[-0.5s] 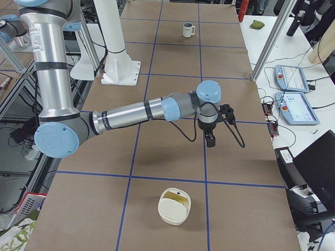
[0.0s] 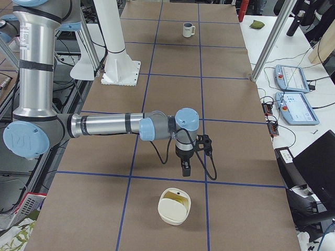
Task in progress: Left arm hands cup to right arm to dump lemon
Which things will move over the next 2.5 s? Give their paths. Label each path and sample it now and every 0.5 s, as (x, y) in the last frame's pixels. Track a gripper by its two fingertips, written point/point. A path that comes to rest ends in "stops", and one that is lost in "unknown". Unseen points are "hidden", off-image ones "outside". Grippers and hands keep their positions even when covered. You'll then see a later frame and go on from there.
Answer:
robot's right gripper: (182, 157)/(185, 174) (182, 150)/(186, 167) stops

